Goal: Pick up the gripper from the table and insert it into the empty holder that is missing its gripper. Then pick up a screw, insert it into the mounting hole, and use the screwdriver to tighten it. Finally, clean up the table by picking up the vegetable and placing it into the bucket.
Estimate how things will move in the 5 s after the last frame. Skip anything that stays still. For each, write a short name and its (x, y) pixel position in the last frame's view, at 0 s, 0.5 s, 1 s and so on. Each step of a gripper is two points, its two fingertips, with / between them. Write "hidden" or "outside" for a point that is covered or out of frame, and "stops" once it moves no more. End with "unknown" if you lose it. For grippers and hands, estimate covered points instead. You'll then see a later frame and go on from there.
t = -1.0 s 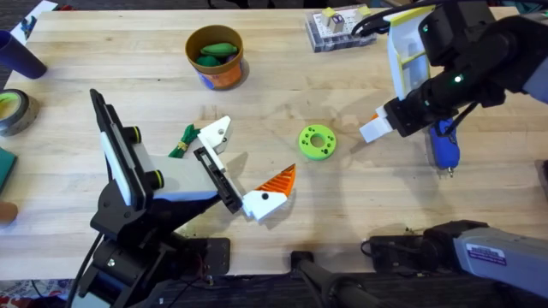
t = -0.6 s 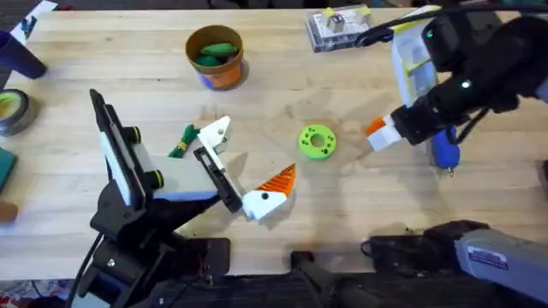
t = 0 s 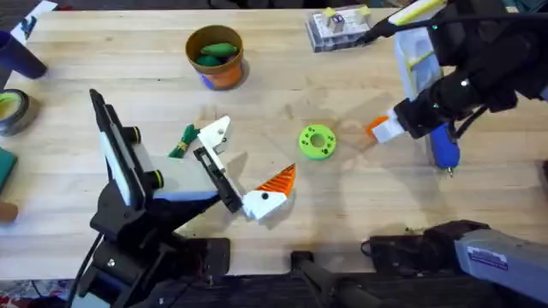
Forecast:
orange gripper finger piece: (378, 127) (378, 127) (378, 127) (372, 116) (340, 77) (301, 106) (262, 135) (251, 141) (247, 139) (249, 137) (244, 133)
robot's right gripper: (383, 133)/(411, 117) (380, 135)/(406, 120) (378, 129)/(391, 121) (386, 115)/(386, 115) (345, 66)/(345, 66) (299, 94)/(299, 94) (273, 131)/(273, 131) (254, 141)/(254, 141) (262, 130)/(262, 130) (262, 131)/(262, 131) (256, 124)/(256, 124)

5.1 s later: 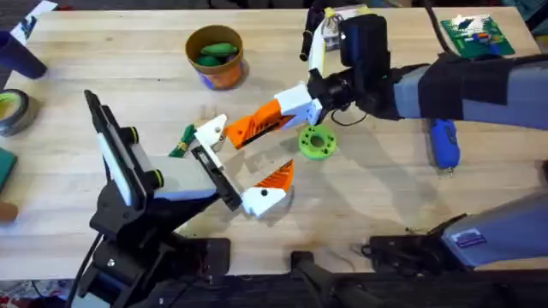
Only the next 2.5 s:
orange gripper finger piece: (242, 132) (235, 130) (227, 128) (223, 127) stops
robot's left gripper: (260, 124)/(292, 162) (254, 120)/(288, 154) (255, 121)/(288, 155) (253, 120)/(287, 153) stops
robot's right gripper: (256, 124)/(256, 124) (244, 123)/(244, 123) (236, 123)/(236, 123) (226, 123)/(226, 123) (223, 122)/(223, 122) (220, 120)/(221, 122)

